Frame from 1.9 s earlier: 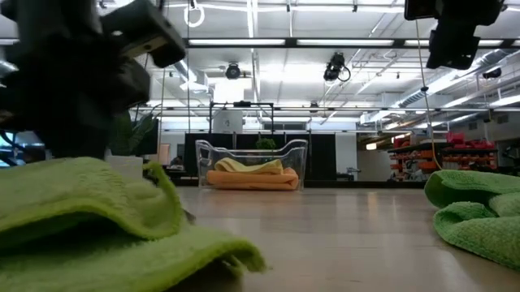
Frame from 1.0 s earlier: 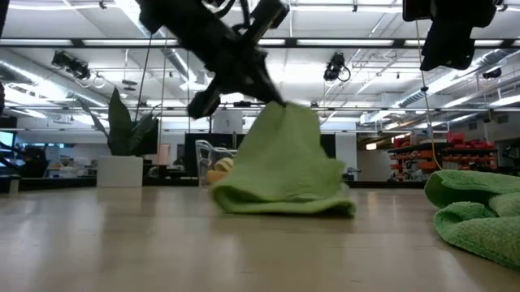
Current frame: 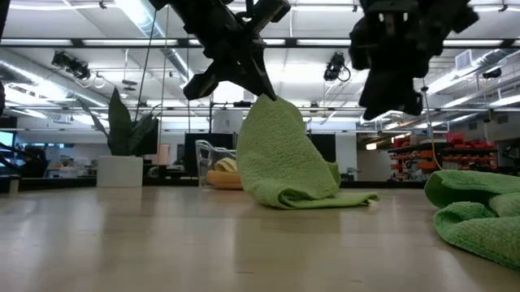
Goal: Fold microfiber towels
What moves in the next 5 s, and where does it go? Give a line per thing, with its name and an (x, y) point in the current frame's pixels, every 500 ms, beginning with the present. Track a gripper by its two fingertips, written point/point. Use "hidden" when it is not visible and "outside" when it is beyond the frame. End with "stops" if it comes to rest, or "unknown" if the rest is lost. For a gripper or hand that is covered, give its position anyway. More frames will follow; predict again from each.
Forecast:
lime green microfiber towel: (287, 163) (288, 162) (291, 160) (295, 158) (299, 156) (299, 156) (306, 153) (341, 159) (381, 141) (381, 98) (359, 102)
robot's left gripper: (274, 101)/(275, 101) (277, 99)/(278, 99) (286, 91)/(287, 90) (291, 87)/(292, 86) (292, 86)/(292, 86) (292, 86)/(292, 86) (291, 87)/(292, 86) (315, 60)/(321, 50) (306, 73)/(312, 60) (305, 74)/(311, 61) (320, 50)/(327, 34)
robot's right gripper: (362, 107)/(366, 119) (344, 135)/(350, 149) (334, 147)/(342, 159) (337, 166)/(346, 177) (330, 164)/(335, 171) (330, 168)/(331, 168) (346, 147)/(347, 147) (390, 118)/(390, 118) (405, 64)/(405, 64) outside outside

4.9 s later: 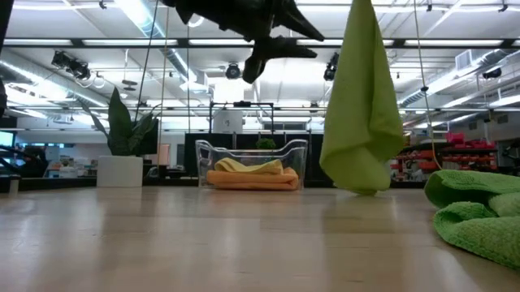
lime green microfiber towel: (362, 105) (347, 87) (333, 71) (322, 69) (312, 70) (311, 70) (304, 59) (291, 75) (302, 75) (322, 88) (329, 130)
robot's left gripper: (317, 56)/(324, 40) (314, 47)/(324, 34) (311, 77)/(321, 73) (306, 77)/(312, 77) (288, 85)/(294, 86) (292, 57)/(295, 57) (285, 29)/(288, 29) (273, 20)/(275, 20) (265, 31)/(267, 30) (280, 21)/(281, 21) (276, 60)/(277, 60)
robot's right gripper: outside outside outside outside outside outside outside (361, 3)/(361, 3) (403, 19)/(403, 19) outside (400, 22)/(400, 22)

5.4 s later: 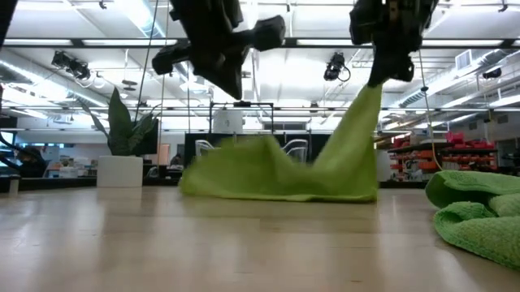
lime green microfiber towel: (297, 166) (314, 158) (332, 149) (345, 141) (346, 135) (333, 133) (321, 131) (345, 104) (345, 96) (321, 94) (320, 95)
robot's left gripper: (240, 99)/(242, 99) (296, 105)/(301, 103) (286, 134)/(289, 133) (322, 95)/(324, 94) (334, 76)/(335, 75) (312, 92)/(313, 91) (315, 87)/(317, 87) (314, 88)/(318, 87) (333, 93)/(339, 91) (342, 75)/(348, 73) (330, 88)/(338, 86)
robot's right gripper: (372, 87)/(372, 87) (348, 80)/(348, 80) (348, 51)/(348, 51) (350, 32)/(350, 32) (330, 19)/(330, 19) (334, 8)/(334, 8) (339, 28)/(339, 28) outside outside outside outside

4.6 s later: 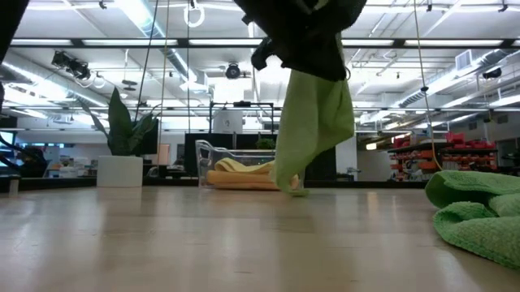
lime green microfiber towel: (315, 94) (321, 96) (327, 97) (329, 97) (333, 96) (325, 87) (316, 79) (343, 83) (361, 92) (329, 101) (331, 100)
robot's left gripper: (338, 79)/(344, 77) (330, 88)/(340, 86) (331, 90)/(344, 87) (334, 92)/(344, 89) (339, 87)/(340, 87) (330, 55)/(330, 55) (284, 27)/(284, 27) outside (290, 22)/(300, 15) (299, 29)/(310, 21) (311, 47)/(322, 39)

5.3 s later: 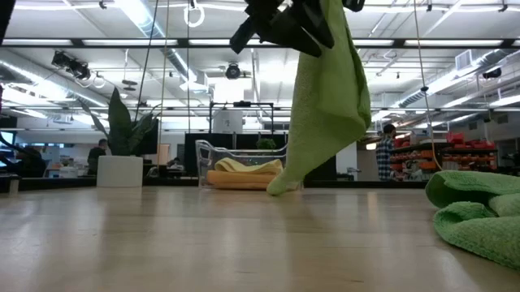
robot's left gripper: (321, 53)/(333, 45) (327, 74)/(339, 67) (327, 72)/(339, 65) (324, 81)/(335, 75) (328, 79)/(338, 73) (317, 95)/(327, 90) (315, 101)/(323, 96) (329, 89)/(338, 83) (335, 84)/(344, 77) (342, 77)/(343, 77) (312, 53)/(312, 53)

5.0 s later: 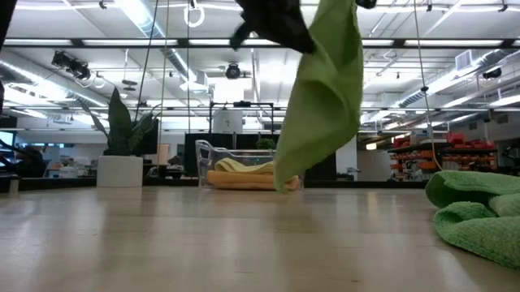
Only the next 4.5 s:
lime green microfiber towel: (322, 96) (314, 78) (329, 82) (340, 93) (340, 101) (302, 98) (300, 89) (298, 97) (287, 107) (292, 109)
robot's left gripper: (312, 53)/(312, 53) outside outside outside (229, 4)/(229, 4) (216, 21)/(216, 21) (220, 6)/(220, 5) (214, 17)/(214, 17) (211, 34)/(211, 34) (201, 17)/(201, 17)
robot's right gripper: outside outside outside outside outside (389, 21)/(389, 21) (392, 6)/(392, 6) (391, 14)/(391, 14) (376, 35)/(376, 35) (405, 28)/(405, 28)

